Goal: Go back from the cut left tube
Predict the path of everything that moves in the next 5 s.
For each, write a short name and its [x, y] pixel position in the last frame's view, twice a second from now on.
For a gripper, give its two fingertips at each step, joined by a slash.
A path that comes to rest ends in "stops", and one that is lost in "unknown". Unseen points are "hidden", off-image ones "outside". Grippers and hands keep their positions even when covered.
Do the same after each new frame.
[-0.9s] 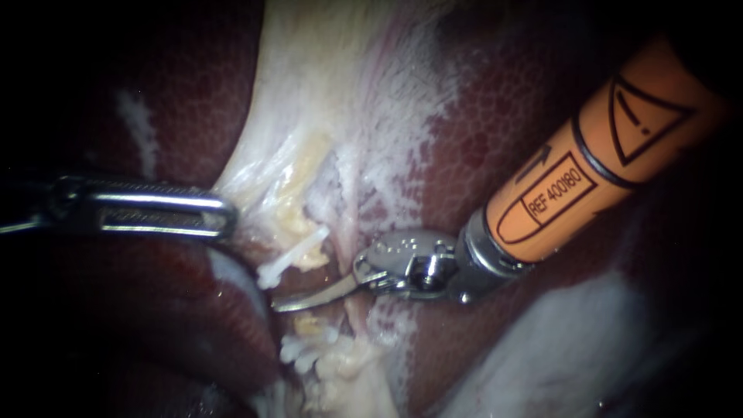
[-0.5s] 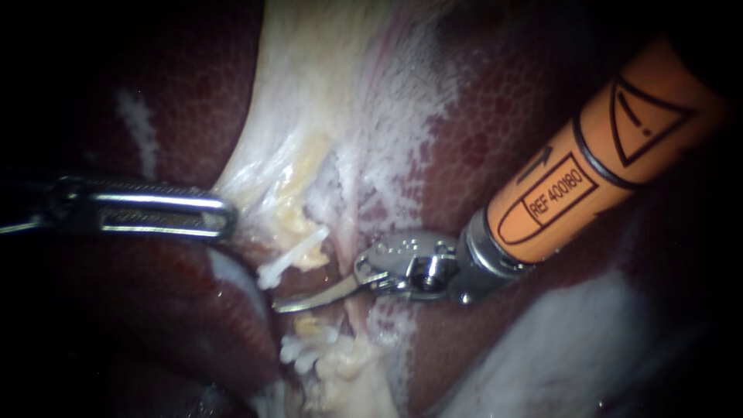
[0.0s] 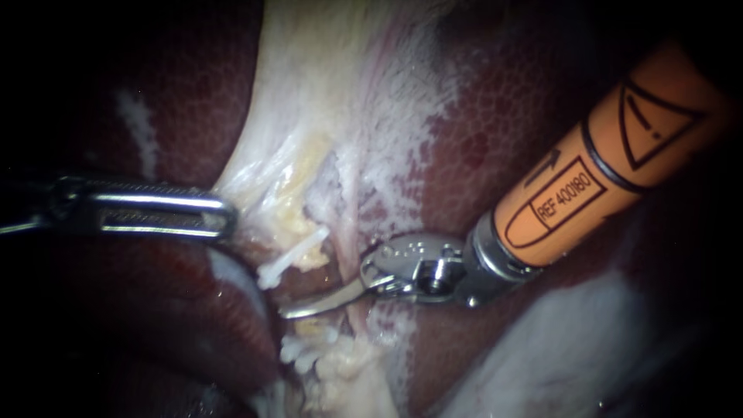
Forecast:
pale gallbladder with clipped duct: [304, 130] [304, 130] [304, 130] [304, 130] [304, 130] [304, 130] [304, 130] [306, 130] [310, 131] [324, 132] [334, 132]
left gripper: [233, 211]/[230, 231] [233, 212]/[230, 232] [233, 212]/[230, 232] [233, 212]/[230, 232] [233, 213]/[230, 233] [233, 214]/[230, 233] [234, 214]/[231, 233] [240, 216]/[236, 236] [248, 218]/[245, 239] [278, 222]/[275, 242] [300, 228]/[296, 246]
right gripper (scissors): [279, 310]/[283, 317] [281, 309]/[287, 317] [282, 311]/[291, 327] [304, 312]/[316, 327] [368, 278]/[400, 320] [426, 233]/[460, 292] [459, 191]/[479, 261] [466, 181]/[479, 257] [464, 189]/[479, 268] [465, 187]/[480, 264] [454, 193]/[470, 268]

